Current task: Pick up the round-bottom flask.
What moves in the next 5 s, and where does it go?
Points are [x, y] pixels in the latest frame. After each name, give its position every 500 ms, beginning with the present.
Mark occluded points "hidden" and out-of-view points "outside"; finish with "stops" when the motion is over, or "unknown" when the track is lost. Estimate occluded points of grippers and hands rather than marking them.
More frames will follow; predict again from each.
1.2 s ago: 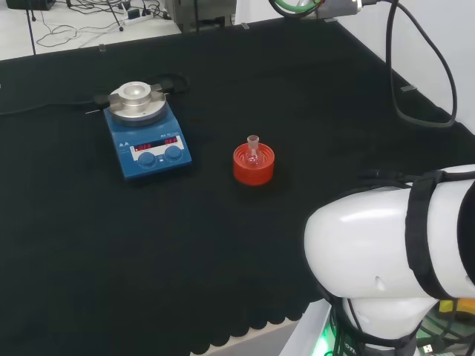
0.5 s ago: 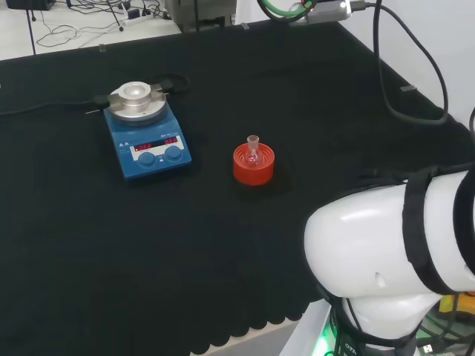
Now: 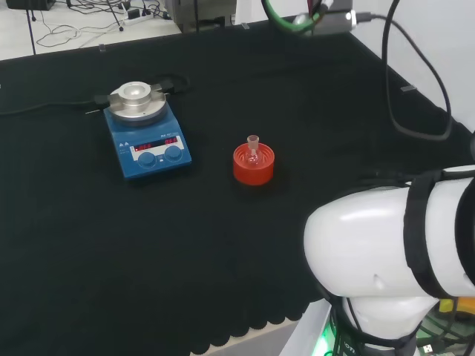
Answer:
robot's hand: outside [266, 4] [271, 33] [266, 75] [262, 105] [261, 128] [259, 136] [256, 134] [254, 139] [253, 137] [254, 142]

